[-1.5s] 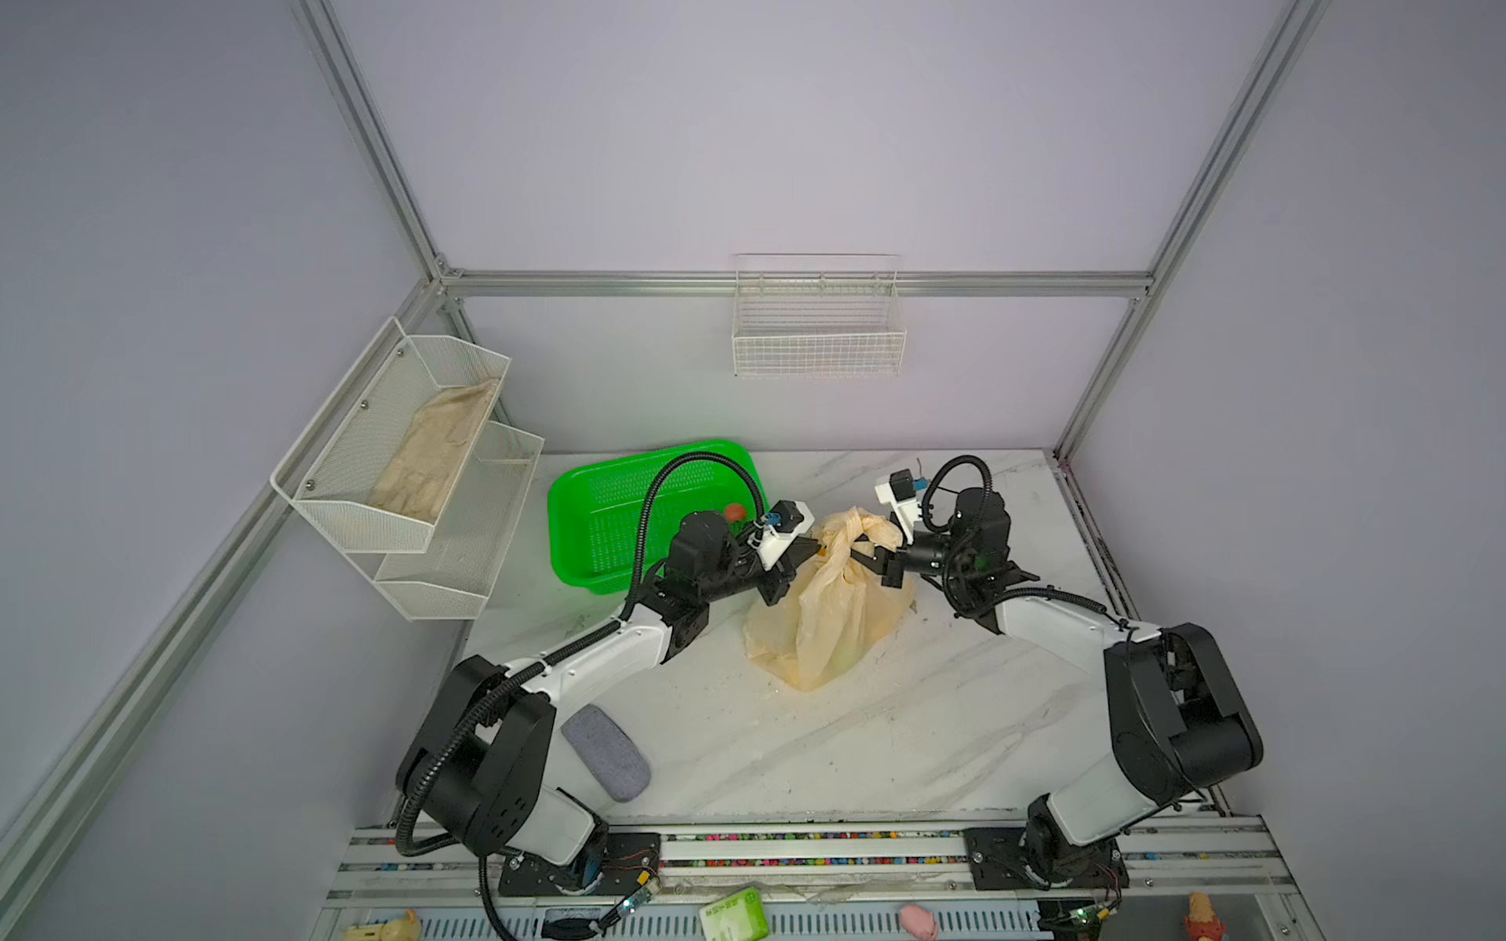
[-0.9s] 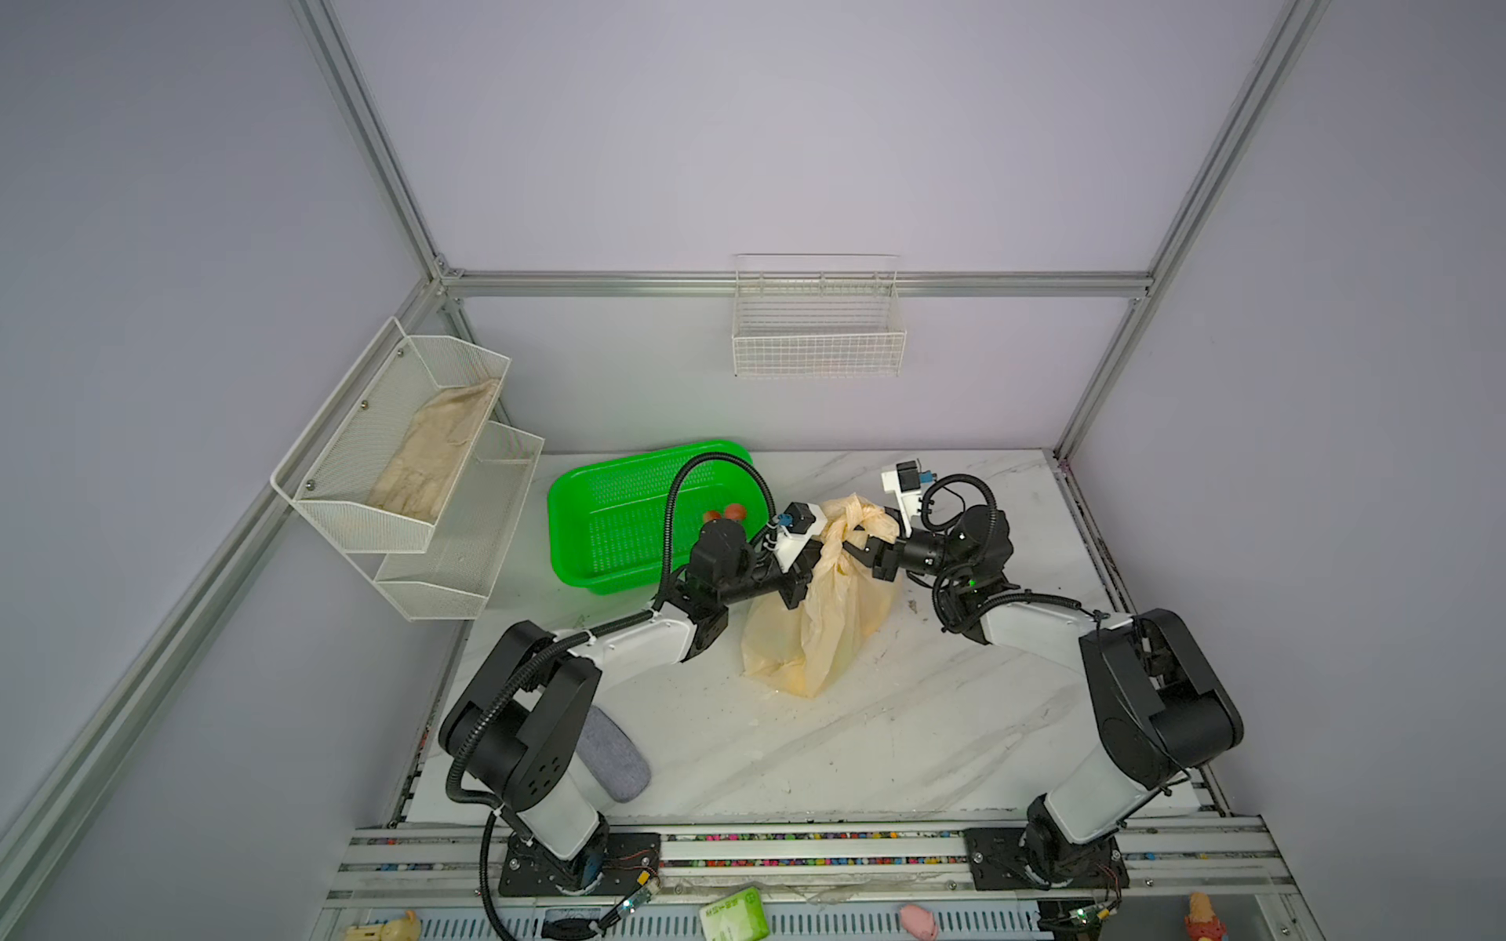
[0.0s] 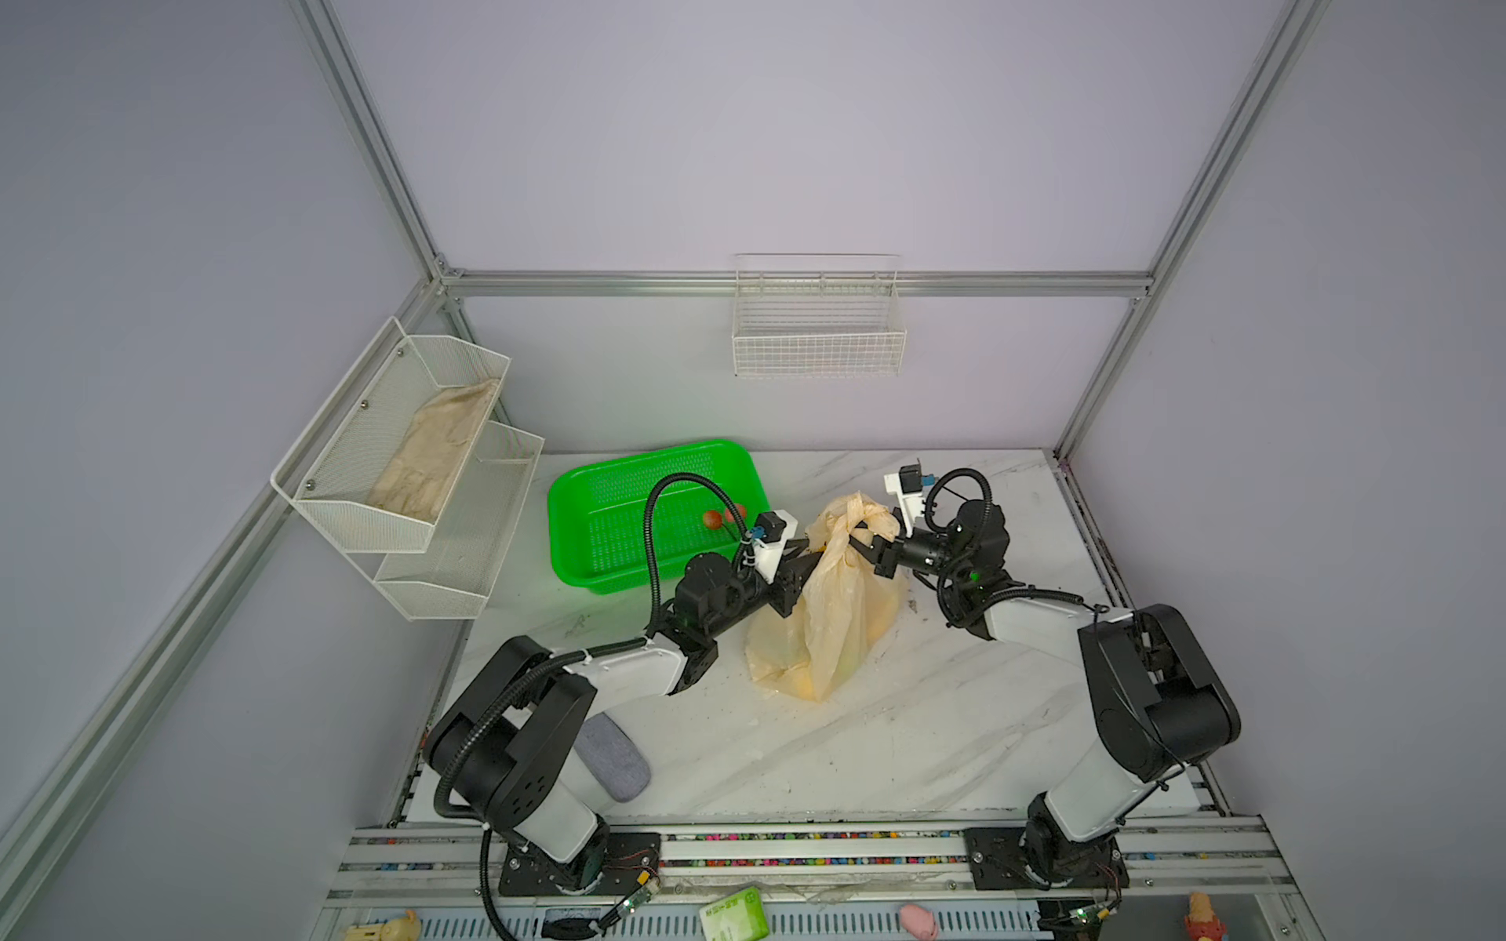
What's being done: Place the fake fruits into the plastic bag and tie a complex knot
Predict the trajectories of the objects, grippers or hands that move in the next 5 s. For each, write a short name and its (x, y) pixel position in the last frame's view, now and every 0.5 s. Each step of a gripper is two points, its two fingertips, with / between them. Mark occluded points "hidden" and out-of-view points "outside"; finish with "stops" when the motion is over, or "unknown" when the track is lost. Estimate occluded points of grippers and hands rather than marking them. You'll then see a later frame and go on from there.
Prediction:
robot's left gripper: (809, 543)/(822, 554) (808, 533)/(822, 546) (850, 583)/(854, 587) (858, 586)/(863, 592) (851, 570)/(867, 590) (812, 537)/(836, 565) (813, 559)/(823, 568) (833, 566)/(841, 573) (823, 550)/(845, 568) (797, 526)/(822, 552) (795, 542)/(805, 553)

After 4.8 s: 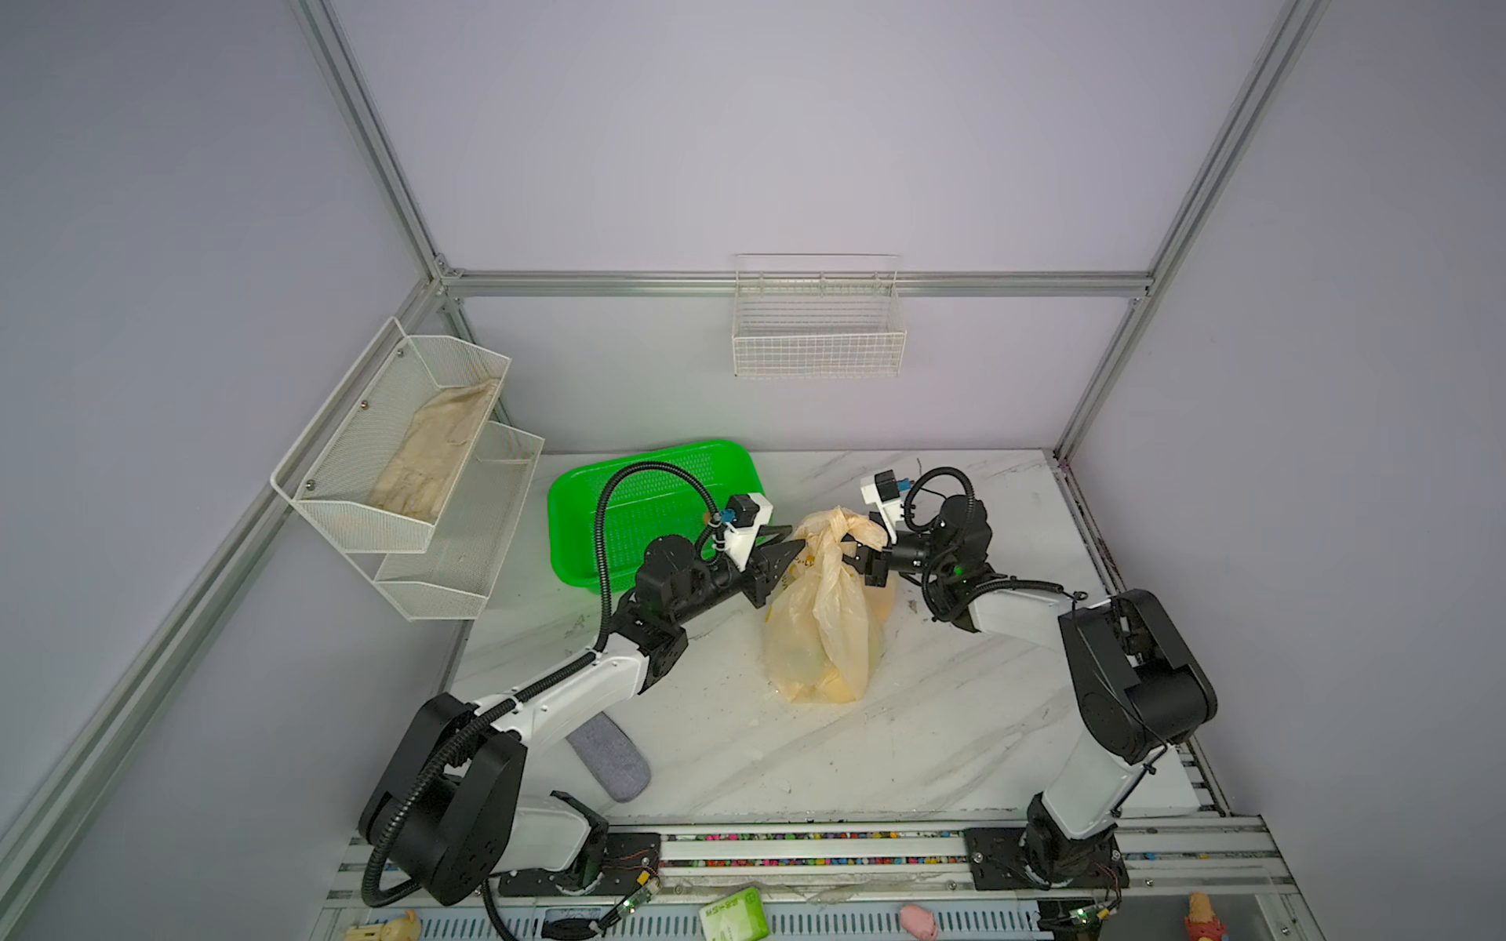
robot's left gripper: (792, 530)/(804, 543) (802, 549)/(812, 559) (808, 535)/(818, 546) (815, 539)/(818, 542) (813, 538)/(813, 539) (808, 532)/(809, 533) (807, 531)/(807, 532) (808, 533)/(809, 534) (809, 534)/(810, 535) (790, 516)/(791, 516) (741, 532)/(742, 532)
robot's right gripper: (815, 544)/(815, 543) (814, 545)/(815, 544) (815, 545)/(815, 544) (815, 545)/(815, 544) (815, 542)/(815, 542) (829, 533)/(834, 523) (862, 540)/(887, 520) (865, 542)/(888, 524) (859, 524)/(866, 518) (879, 523)/(880, 523) (912, 540)/(913, 540)

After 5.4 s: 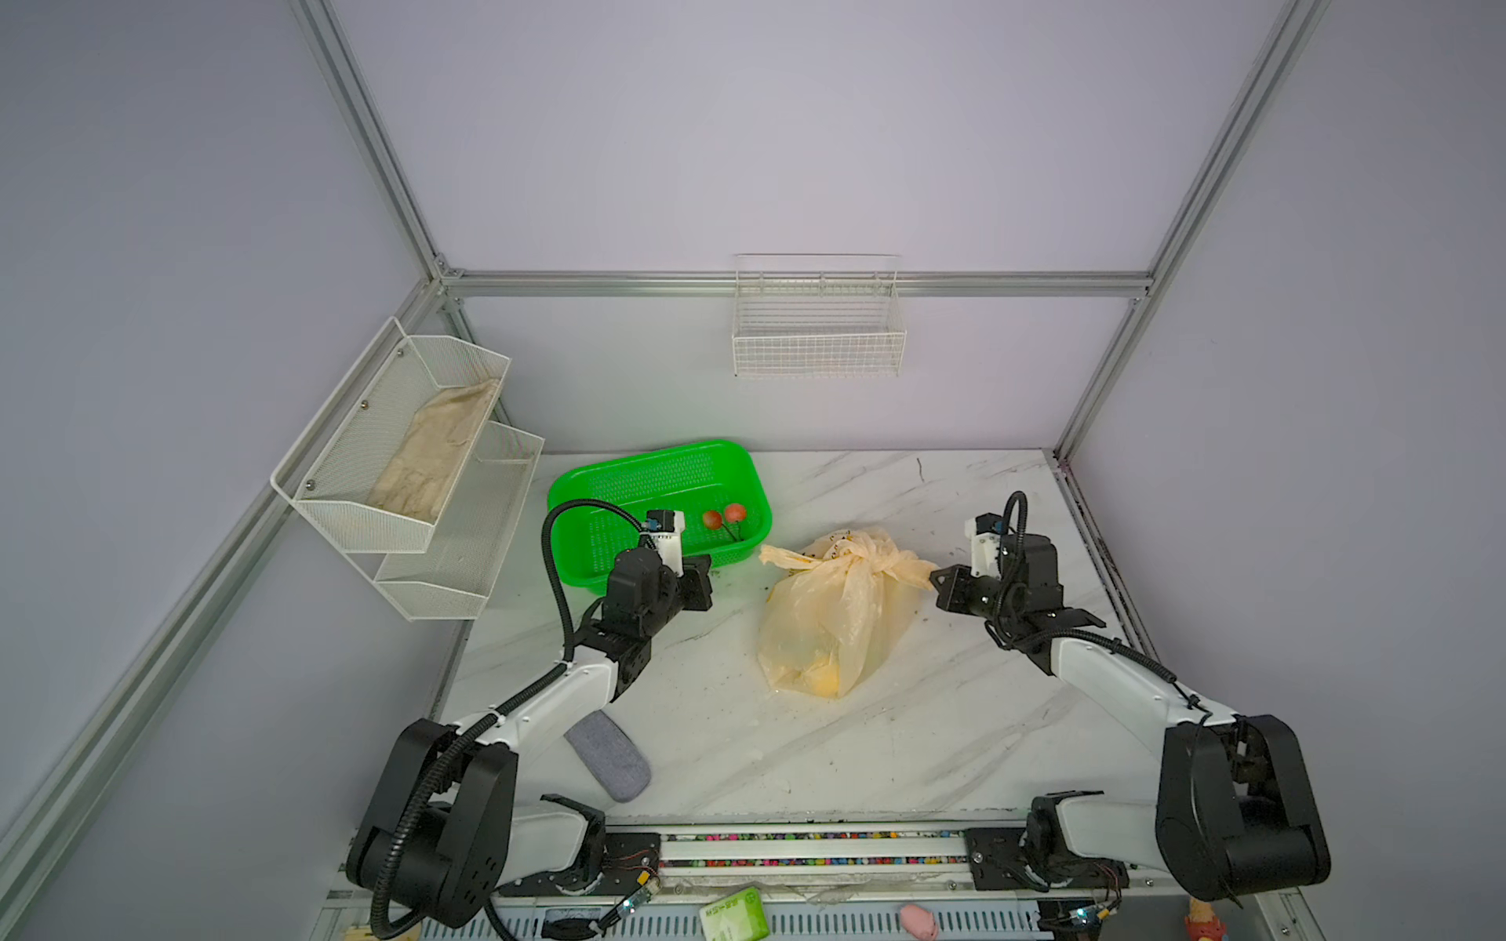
robot's left gripper: (708, 558)/(709, 558) (736, 552)/(765, 554) (774, 552)/(786, 553) (752, 566)/(753, 566) (716, 558)/(743, 559) (618, 557)/(679, 554) (571, 598)/(632, 593) (583, 593)/(640, 593) stops
robot's right gripper: (934, 576)/(935, 576) (926, 566)/(928, 566) (925, 560)/(926, 560) (951, 577)/(952, 577) (969, 562)/(982, 565) (998, 520)/(1052, 535) (1004, 556)/(1059, 576) (974, 534)/(1027, 544) (962, 540)/(1015, 544) stops

